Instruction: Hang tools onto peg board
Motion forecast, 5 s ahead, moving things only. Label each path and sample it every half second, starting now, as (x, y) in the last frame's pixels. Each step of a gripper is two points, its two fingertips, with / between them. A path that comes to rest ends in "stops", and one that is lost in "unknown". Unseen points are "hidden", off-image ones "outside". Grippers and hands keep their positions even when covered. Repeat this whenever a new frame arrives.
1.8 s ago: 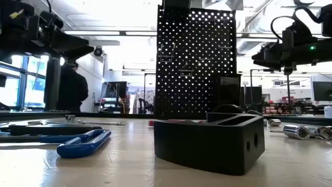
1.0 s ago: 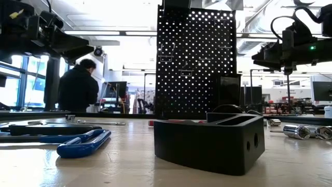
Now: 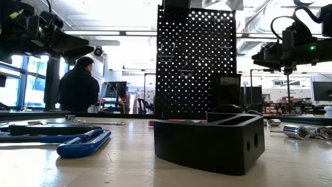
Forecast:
robot's right gripper: (251, 58)/(253, 62) (251, 58)/(253, 62) (251, 58)/(253, 62) (251, 58)/(253, 62) (251, 58)/(253, 62) (256, 34)/(256, 41) outside outside (232, 40)/(231, 44) (203, 39)/(203, 44) outside

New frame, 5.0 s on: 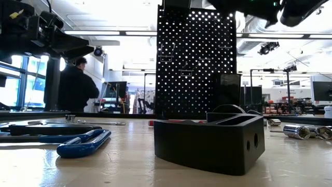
red-handled screwdriver: (211, 124) (211, 124) (211, 124) (211, 124) (211, 124) (209, 123) (198, 96) (215, 37) (217, 22) (225, 39) (226, 49)
robot's right gripper: outside outside (206, 1)/(201, 8) (205, 65)/(198, 66) (208, 123)/(198, 118) (206, 129)/(204, 128) (193, 92)/(192, 91) (199, 21)/(199, 21) (208, 11)/(209, 11) (223, 24)/(223, 24) (221, 33)/(222, 33)

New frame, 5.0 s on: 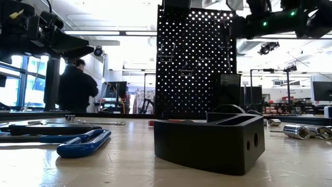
red-handled screwdriver: (226, 49) (223, 65) (221, 73) (220, 80) (219, 86) stops
robot's left gripper: (95, 50)/(90, 44) (95, 50)/(90, 44) (95, 47)/(90, 41) (95, 48)/(90, 41) (92, 54)/(87, 45) (80, 81)/(72, 72) (75, 105)/(67, 101) (84, 113)/(77, 115) (85, 120)/(79, 125) (76, 122)/(70, 127) (72, 125)/(70, 127)
robot's right gripper: (221, 33)/(222, 33) (216, 51)/(217, 51) (216, 60)/(218, 60) (218, 67)/(221, 66) (218, 55)/(222, 54) (218, 40)/(220, 42) (223, 37)/(222, 40) (224, 36)/(223, 40) (226, 41)/(225, 44) stops

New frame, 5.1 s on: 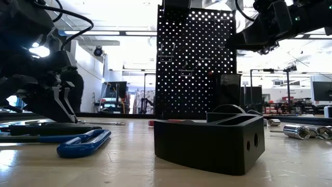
small chrome socket: (71, 119) (109, 74) (133, 36) (138, 25) (139, 24) (139, 22) hidden hidden hidden hidden hidden
robot's left gripper: (74, 124)/(72, 125) (114, 72)/(112, 70) (138, 35)/(135, 31) (142, 25)/(139, 20) (146, 22)/(143, 17) (146, 21)/(143, 16) (149, 14)/outside (132, 25)/(123, 10) (119, 61)/(111, 52) (108, 70)/(98, 61) (85, 76)/(70, 66)
robot's right gripper: (227, 41)/(225, 45) (222, 6)/(215, 8) (156, 14)/(153, 6) (138, 18)/(137, 11) (136, 23)/(135, 18) (136, 23)/(136, 20) (144, 13)/(143, 11) outside outside outside outside

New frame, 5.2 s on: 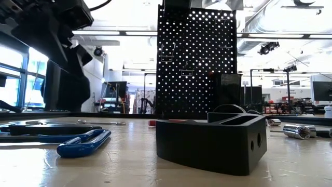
robot's left gripper: (81, 76)/(65, 65) (73, 83)/(57, 75) (51, 106)/(25, 101) (58, 114)/(31, 117) (78, 93)/(53, 92) (93, 75)/(68, 70) (111, 69)/(89, 64) (127, 95)/(111, 97) (142, 97)/(132, 100) (153, 98)/(148, 100) (160, 120)/(157, 121)
robot's right gripper: outside outside outside outside outside outside outside (319, 4)/(298, 20) (284, 43)/(274, 47) (266, 59)/(259, 63) (259, 59)/(254, 61)

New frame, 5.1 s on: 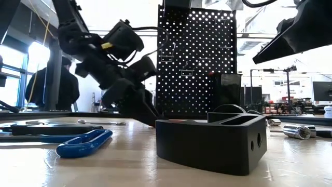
red T-handle hex key: (169, 123) (172, 123) (193, 93) (212, 58) (217, 40) (217, 38) (218, 29) (219, 21) hidden hidden hidden
robot's left gripper: (163, 124)/(160, 126) (169, 126)/(168, 127) (186, 100)/(184, 96) (205, 53)/(202, 45) (210, 38)/(207, 29) (207, 39)/(204, 30) (210, 38)/(203, 20) (200, 7)/outside (171, 12)/outside (155, 7)/outside (159, 1)/outside
robot's right gripper: (259, 59)/(254, 61) (256, 58)/(252, 59) (249, 37)/(242, 36) (244, 20)/(234, 18) (226, 22)/(220, 22) (212, 31)/(210, 30) (210, 22)/(209, 22) outside outside outside outside

